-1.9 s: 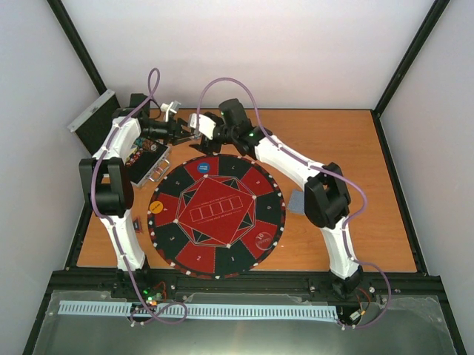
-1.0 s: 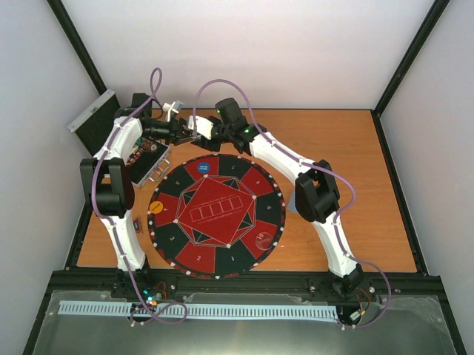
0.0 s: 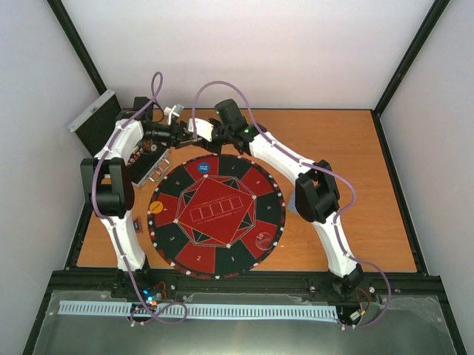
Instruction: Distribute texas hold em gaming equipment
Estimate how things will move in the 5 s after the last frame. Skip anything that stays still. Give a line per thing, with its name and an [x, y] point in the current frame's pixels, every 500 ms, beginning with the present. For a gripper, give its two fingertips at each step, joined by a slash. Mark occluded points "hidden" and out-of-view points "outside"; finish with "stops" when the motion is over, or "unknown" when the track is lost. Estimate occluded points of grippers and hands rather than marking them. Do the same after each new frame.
stack of poker chips: [195, 138] [196, 139] [198, 141] [206, 149] [212, 155] [216, 159] [219, 153] hidden hidden hidden hidden
robot's left gripper: [201, 137]/[202, 133] [201, 138]/[203, 133] [201, 138]/[203, 131] [199, 136]/[204, 129] [196, 137]/[204, 131] [187, 134]/[198, 129] [175, 137]/[190, 134] stops
robot's right gripper: [193, 144]/[195, 133] [195, 146]/[196, 135] [197, 149]/[198, 139] [203, 158]/[204, 147] [209, 162]/[211, 152] [215, 166]/[217, 156] [217, 160]/[219, 150] [214, 163]/[217, 154] [215, 166]/[218, 158] stops

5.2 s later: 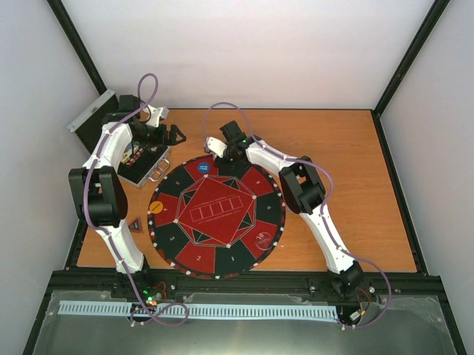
robot's left gripper: [172, 138]/[188, 136] [171, 138]/[188, 135] [171, 138]/[188, 135] [170, 137]/[187, 135] [155, 126]/[175, 126] [128, 131]/[148, 132] [137, 134]/[154, 138] [143, 135]/[157, 139] [146, 137]/[158, 140] [148, 139]/[160, 143] [152, 147]/[163, 150]
robot's right gripper: [214, 166]/[218, 158] [214, 166]/[218, 158] [213, 168]/[219, 154] [209, 168]/[218, 148] [205, 142]/[215, 117] [264, 116]/[287, 100] [269, 129]/[293, 113] stops

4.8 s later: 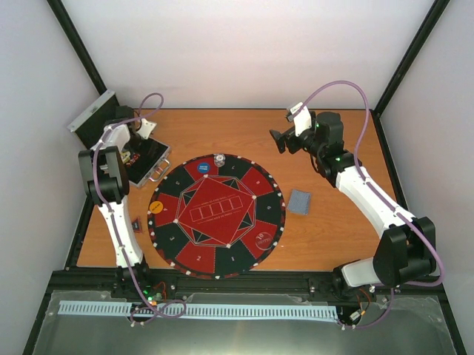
stack of brown poker chips: hidden hidden [153, 147] [153, 147] [153, 147] [153, 147] hidden hidden hidden [162, 137] [177, 147]
robot's left gripper: [151, 146]/[163, 150] [148, 143]/[161, 147] [149, 135]/[162, 139] [150, 136]/[162, 140] [151, 139]/[162, 143] [150, 138]/[162, 143] [155, 141]/[166, 146] [151, 143]/[161, 147] [154, 143]/[162, 145] [161, 128]/[168, 129] [185, 150]/[189, 149]
robot's right gripper: [270, 132]/[294, 115] [270, 132]/[294, 116] [270, 132]/[293, 116] [270, 133]/[293, 117] [269, 134]/[293, 117] [270, 134]/[293, 117] [270, 134]/[293, 118] [270, 135]/[293, 118] [269, 136]/[292, 119] [237, 147]/[253, 121] [189, 161]/[197, 134]

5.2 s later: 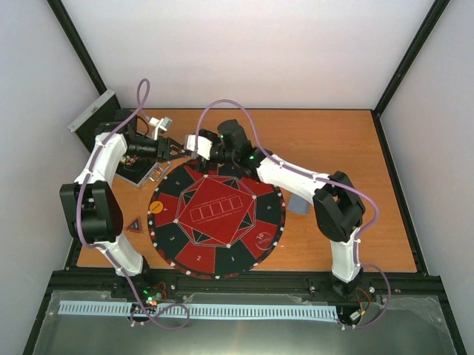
stack of brown poker chips: [183, 152] [181, 151] [182, 152] hidden hidden hidden hidden hidden [190, 155] [173, 186] [166, 209]
robot's left gripper: [187, 150]/[190, 149] [189, 149]/[190, 147] [189, 149]/[190, 147] [189, 150]/[191, 147] [189, 149]/[191, 147] [189, 149]/[191, 147] [190, 149]/[191, 147] [190, 149]/[191, 146] [184, 147]/[188, 144] [141, 140]/[150, 135] [137, 144]/[148, 139]
robot's right gripper: [184, 164]/[188, 139] [181, 159]/[183, 141] [182, 161]/[184, 143] [181, 160]/[183, 142] [182, 157]/[183, 145] [183, 158]/[184, 145] [184, 157]/[185, 145] [186, 160]/[186, 148] [187, 163]/[188, 151] [173, 194]/[172, 183] [168, 223]/[166, 213]

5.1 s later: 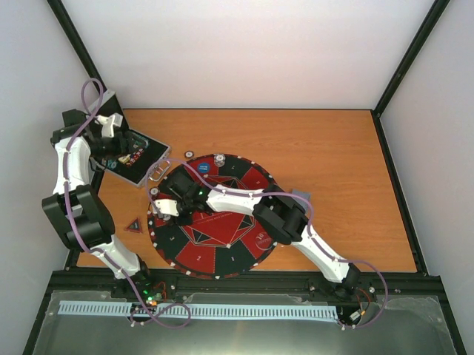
robot's left gripper: [136, 144]/[147, 140] [135, 144]/[146, 140] [135, 144]/[146, 140] [134, 144]/[146, 140] [133, 142]/[145, 138] [126, 130]/[143, 127] [130, 123]/[148, 121] [134, 124]/[152, 123] stops
robot's right gripper: [168, 226]/[166, 215] [164, 226]/[163, 215] [164, 226]/[163, 215] [163, 230]/[162, 206] [157, 230]/[154, 204] [177, 161]/[191, 132] [282, 168]/[310, 162] [289, 197]/[316, 195] [286, 199]/[312, 198] [287, 206]/[313, 206] [290, 206]/[310, 206]

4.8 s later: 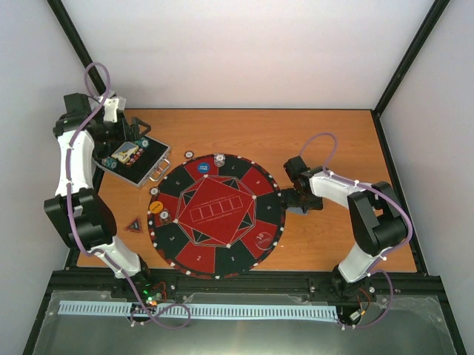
blue-backed card deck: [299, 202] [300, 202] [301, 203] [304, 204] [269, 187] [234, 176] [210, 176] [209, 175] [209, 173] [209, 170] [210, 164]
robot's left gripper: [136, 126]/[153, 125] [135, 126]/[153, 125] [136, 126]/[153, 125] [139, 128]/[156, 127] [169, 141]/[179, 140] [203, 157]/[204, 155] [207, 160]/[205, 158] [213, 166]/[211, 165] [213, 166]/[213, 166] [212, 160]/[212, 160] [211, 154]/[211, 154]
robot's right gripper: [288, 206]/[312, 207] [291, 206]/[311, 206] [293, 207]/[309, 207] [296, 208]/[311, 207] [279, 189]/[292, 184] [227, 187]/[235, 177] [215, 187]/[220, 175] [212, 183]/[217, 172] [212, 182]/[217, 171] [218, 178]/[232, 157] [218, 162]/[227, 156]

